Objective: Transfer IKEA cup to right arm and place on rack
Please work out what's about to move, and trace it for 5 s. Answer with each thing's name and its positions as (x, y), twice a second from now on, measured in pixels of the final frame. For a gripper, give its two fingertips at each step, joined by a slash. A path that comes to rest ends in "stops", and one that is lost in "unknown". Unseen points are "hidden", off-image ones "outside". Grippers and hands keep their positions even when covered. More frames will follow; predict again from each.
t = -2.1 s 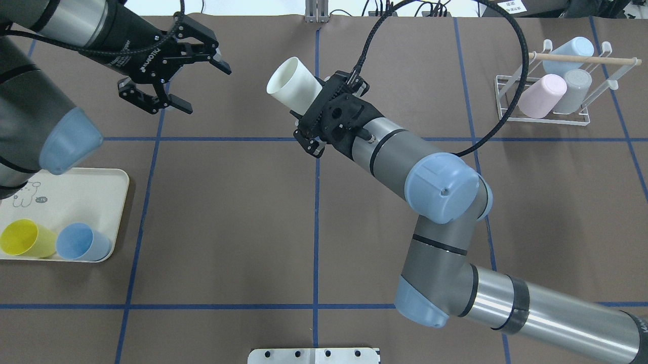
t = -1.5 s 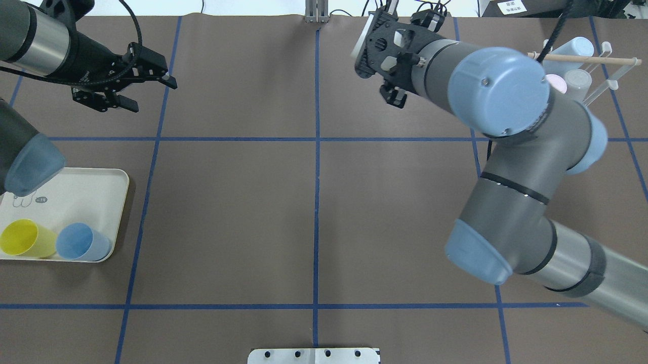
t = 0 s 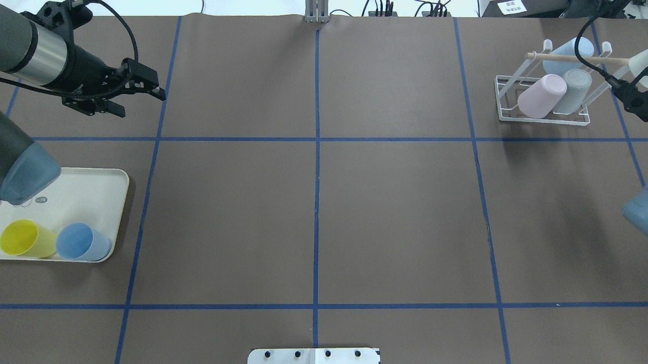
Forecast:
white cup: (643, 67) (638, 74) (632, 73) (635, 69) (637, 66) (634, 68) (629, 71) (624, 71) (621, 74) hidden (602, 96)
robot's left gripper: (125, 111)/(162, 96) (126, 111)/(163, 96) (127, 111)/(164, 96) (127, 111)/(164, 96) (128, 110)/(165, 95) (129, 110)/(166, 94) (129, 109)/(166, 94) (129, 109)/(166, 94) (130, 108)/(167, 93) (124, 108)/(161, 93) (74, 115)/(113, 107)
robot's right gripper: outside outside outside/(640, 52) outside/(634, 51) outside/(634, 53) outside/(631, 56) outside/(623, 59) (645, 69)/(616, 55) outside/(609, 50) (630, 62)/(595, 36) (574, 89)/(567, 48)

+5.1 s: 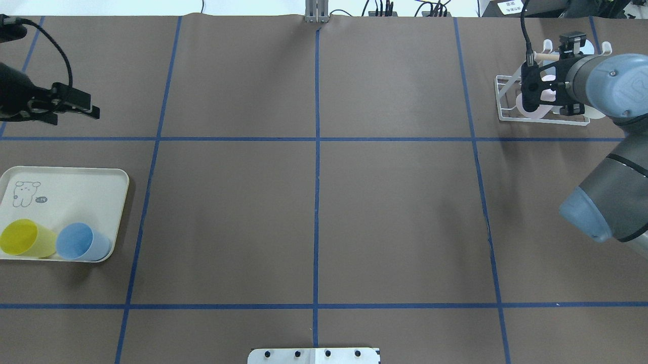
yellow cup: (28, 239) (28, 239) (28, 239) (28, 239) (28, 239) (28, 239) (28, 239) (23, 223) (26, 172) (80, 98) (153, 60)
robot's left gripper: (57, 121)/(96, 115) outside/(24, 163) outside outside/(15, 229) outside/(14, 233) outside/(13, 237) (5, 236)/(8, 237) outside/(0, 228) outside (51, 101)/(51, 100) (125, 63)/(125, 62)
robot's right gripper: (558, 95)/(558, 53) (485, 112)/(509, 75) (436, 128)/(465, 100) (428, 134)/(457, 108) (427, 135)/(457, 108) (427, 135)/(457, 109) (426, 136)/(456, 110) (412, 137)/(441, 110) (379, 125)/(407, 97) (339, 108)/(365, 78) (303, 111)/(327, 80)

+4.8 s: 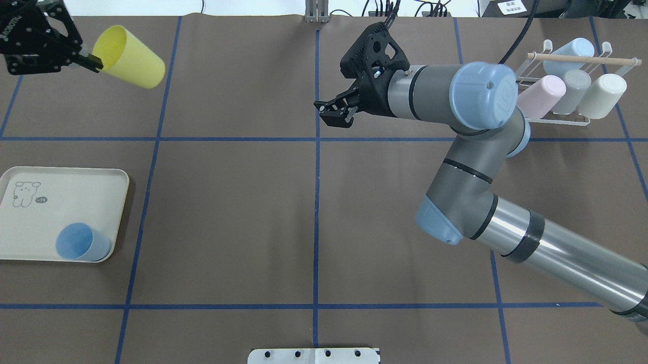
yellow cup: (129, 57) (197, 68) (234, 86) (252, 94) (262, 98) (265, 97) (267, 96) (273, 94) (307, 65) (369, 40) (412, 20)
robot's left gripper: (98, 68)/(99, 67) (169, 78)/(170, 78) (207, 96)/(208, 95) (225, 103)/(225, 102) (234, 105)/(235, 105) (238, 105)/(238, 104) (239, 104)/(242, 102) (221, 110)/(250, 79) (184, 114)/(217, 84) (165, 123)/(197, 98) (164, 124)/(196, 99)
robot's right gripper: (317, 106)/(341, 75) (275, 120)/(304, 85) (263, 126)/(290, 88) (261, 129)/(286, 86) (257, 126)/(280, 84) (255, 122)/(277, 85) (257, 117)/(277, 85) (262, 116)/(282, 85) (297, 94)/(315, 63) (376, 61)/(388, 26) (441, 28)/outside

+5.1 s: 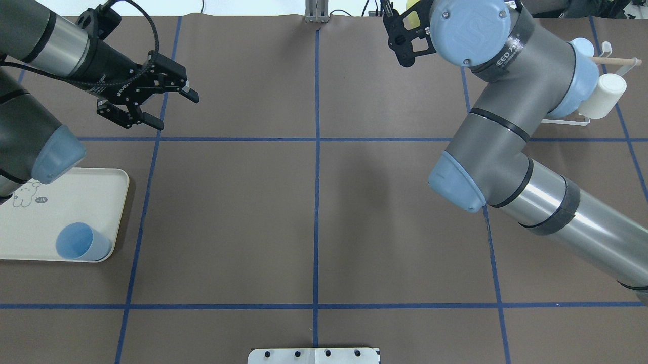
yellow cup: (420, 15) hidden hidden hidden (549, 13) (558, 13) (556, 17) (555, 21) (555, 25) (553, 36) (541, 50)
robot's right gripper: (452, 21)/outside outside outside outside (577, 5)/outside (575, 13)/outside (572, 20)/(546, 7) (573, 24)/(547, 11) (575, 25)/(550, 13) (578, 31)/(553, 18) (577, 32)/(542, 14)

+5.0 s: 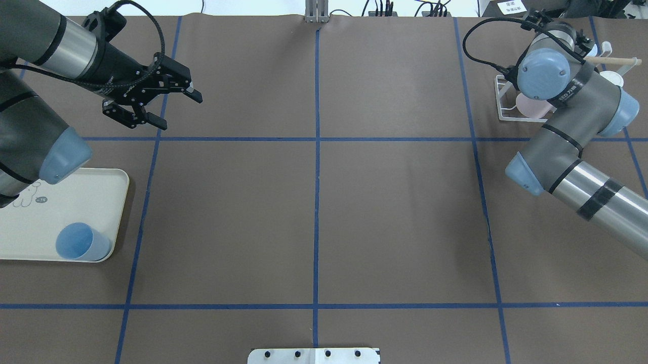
blue cup: (83, 243) (83, 243) (83, 243) (83, 243) (83, 243) (83, 243) (83, 242) (82, 242) (82, 241) (74, 220) (81, 166)
robot's left gripper: (168, 124)/(199, 99) (168, 124)/(199, 99) (160, 116)/(192, 93) (114, 121)/(146, 107) (46, 145)/(81, 142) (4, 190)/(44, 192) (28, 224)/(67, 227) (43, 234)/(72, 237) (61, 237)/(62, 237) (47, 221)/(47, 221) (54, 171)/(54, 171)
robot's right gripper: (577, 32)/(543, 15) (570, 27)/(536, 8) (544, 22)/outside (500, 47)/(501, 5) (449, 66)/(476, 31) (420, 96)/(452, 69) (415, 113)/(446, 87) (414, 116)/(444, 90) (412, 118)/(443, 91) (404, 120)/(434, 93) (376, 109)/(405, 80)

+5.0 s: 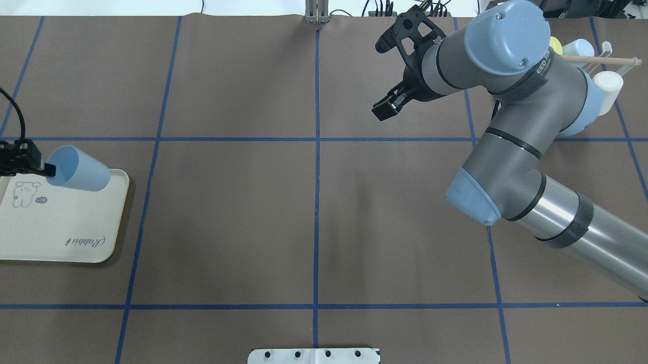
blue cup: (78, 169) (140, 106) (191, 65) (226, 62) (247, 77) (258, 88) (265, 92) (269, 89) (273, 89) (281, 85) (295, 73)
robot's left gripper: (51, 174)/(52, 173) (115, 115)/(115, 115) (167, 77)/(168, 76) (203, 76)/(204, 75) (223, 91)/(224, 90) (233, 101)/(233, 101) (243, 108)/(244, 107) (246, 107)/(247, 106) (250, 105)/(253, 100) (230, 114)/(257, 72) (200, 112)/(229, 72)
robot's right gripper: (378, 110)/(407, 81) (330, 101)/(356, 70) (290, 109)/(315, 74) (268, 131)/(291, 90) (263, 131)/(285, 87) (264, 127)/(284, 81) (263, 122)/(282, 78) (267, 111)/(283, 79) (272, 109)/(287, 79) (279, 111)/(293, 82) (295, 94)/(311, 66)

